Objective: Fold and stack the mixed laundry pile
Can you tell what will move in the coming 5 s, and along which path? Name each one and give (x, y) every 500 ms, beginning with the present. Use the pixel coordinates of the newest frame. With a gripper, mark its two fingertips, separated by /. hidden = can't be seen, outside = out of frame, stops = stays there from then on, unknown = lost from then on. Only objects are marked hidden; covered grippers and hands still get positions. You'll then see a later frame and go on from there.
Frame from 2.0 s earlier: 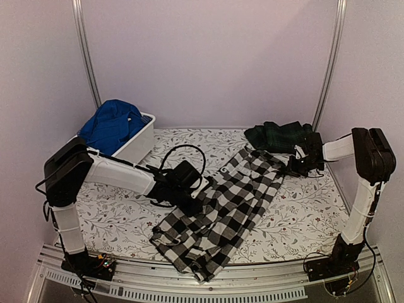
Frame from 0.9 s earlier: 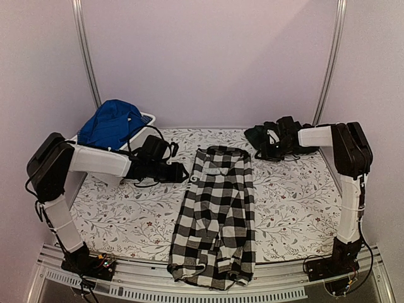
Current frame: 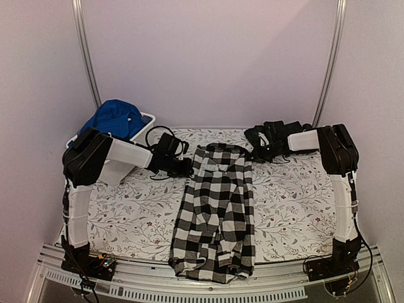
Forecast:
black and white checkered shirt: (217, 215) (223, 200) (223, 199) stops
robot's left gripper: (192, 172)/(192, 172) (194, 162)/(194, 162) (180, 161)/(188, 160) (183, 216)/(192, 218) (184, 236)/(193, 238) (195, 232)/(204, 239) (197, 234)/(206, 245) (202, 233)/(206, 238) (213, 232)/(213, 232) (223, 234)/(223, 234) (204, 223)/(211, 233)
robot's right gripper: (249, 159)/(249, 159) (249, 144)/(249, 144) (252, 150)/(259, 152) (257, 197)/(264, 199) (260, 229)/(266, 231) (258, 229)/(264, 231) (256, 229)/(262, 231) (256, 229)/(261, 231) (255, 229)/(260, 231) (255, 229)/(260, 231) (253, 231)/(258, 234)

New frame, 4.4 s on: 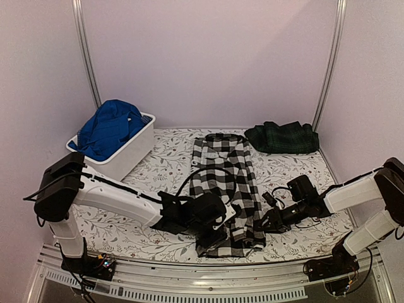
black and white checkered shirt: (225, 198) (225, 198) (225, 198) (225, 198) (224, 190) (224, 180) (224, 174) (223, 167) stops
robot's left gripper: (222, 234)/(222, 234) (205, 227)/(213, 236) (183, 237)/(193, 240) (197, 243)/(199, 243) (204, 224)/(204, 224) (201, 181)/(201, 181) (197, 156)/(198, 156) (199, 161)/(200, 161) (182, 140)/(193, 138) (185, 154)/(195, 153) (192, 150)/(203, 151)
robot's right gripper: (255, 229)/(260, 231) (253, 231)/(257, 233) (258, 230)/(263, 233) (255, 238)/(257, 239) (250, 221)/(250, 221) (250, 187)/(250, 187) (246, 158)/(246, 158) (245, 165)/(248, 168) (259, 141)/(264, 145) (236, 178)/(237, 179) (224, 164)/(226, 164)

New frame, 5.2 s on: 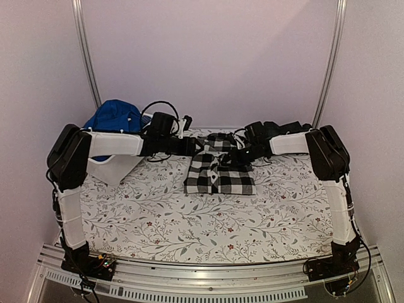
robot's left gripper: (193, 149)/(204, 149) (206, 156)/(215, 157) (213, 162)/(225, 166) (216, 166)/(219, 167) (215, 158)/(216, 158) (219, 153)/(220, 153) (224, 159)/(226, 159) (209, 155)/(223, 158) (212, 168)/(222, 170) (209, 185)/(219, 185) (205, 173)/(217, 173)
robot's right gripper: (222, 164)/(224, 164) (229, 168)/(231, 169) (228, 168)/(231, 169) (228, 168)/(231, 169) (227, 167)/(230, 168) (223, 156)/(226, 157) (248, 148)/(253, 151) (245, 150)/(250, 153) (222, 162)/(225, 165) (229, 185)/(232, 189) (242, 165)/(244, 170)

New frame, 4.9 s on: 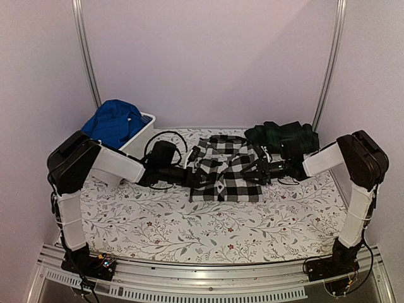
black and white checkered shirt: (225, 170) (225, 170) (224, 189) (228, 192) (229, 192) (225, 192) (222, 212) (221, 213) (220, 209) (221, 204) (221, 200)
robot's left gripper: (201, 181)/(213, 181) (209, 165)/(220, 165) (197, 188)/(210, 191) (189, 202)/(202, 226) (200, 214)/(203, 228) (209, 220)/(209, 221) (207, 228)/(207, 228) (200, 222)/(200, 222) (204, 196)/(204, 196) (209, 179)/(209, 180) (209, 177)/(209, 178)
robot's right gripper: (241, 173)/(244, 178) (238, 164)/(241, 168) (240, 189)/(243, 193) (236, 164)/(241, 165) (223, 186)/(227, 187) (218, 194)/(221, 194) (219, 226)/(221, 225) (216, 160)/(219, 159) (222, 180)/(225, 180) (222, 184)/(224, 184) (224, 178)/(228, 178)

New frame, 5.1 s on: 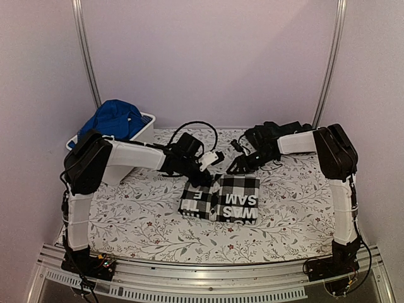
black and white checkered shirt: (220, 199) (220, 199) (220, 199) (220, 199) (218, 196) (218, 194) (216, 187) stops
robot's left gripper: (209, 177)/(210, 178) (191, 163)/(200, 171) (188, 165)/(196, 167) (195, 173)/(195, 173) (194, 170)/(194, 170) (194, 169)/(194, 169) (191, 165)/(191, 165) (185, 168)/(189, 169) (166, 112)/(183, 119) (202, 172)/(213, 172) (195, 194)/(204, 189)
robot's right gripper: (228, 172)/(235, 172) (254, 165)/(261, 168) (253, 175)/(259, 178) (252, 179)/(253, 179) (250, 174)/(258, 177) (253, 184)/(254, 184) (250, 177)/(250, 177) (246, 172)/(252, 173) (257, 119)/(271, 118) (227, 171)/(233, 179) (235, 191)/(239, 202)

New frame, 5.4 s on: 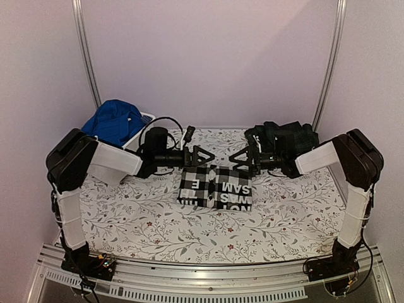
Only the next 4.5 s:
black and white checkered shirt: (215, 188) (218, 187) (225, 186) (228, 185) stops
robot's left gripper: (205, 161)/(213, 158) (196, 171)/(206, 167) (202, 152)/(217, 169) (238, 186)/(241, 199) (246, 200)/(247, 211) (251, 204)/(251, 212) (253, 204)/(253, 204) (258, 196)/(258, 196) (256, 201)/(256, 201) (245, 187)/(249, 203)
robot's right gripper: (231, 160)/(234, 169) (233, 165)/(236, 176) (248, 158)/(256, 167) (263, 179)/(271, 191) (266, 187)/(272, 201) (266, 187)/(271, 201) (262, 186)/(266, 201) (254, 184)/(255, 199) (250, 180)/(250, 189) (250, 182)/(250, 183)

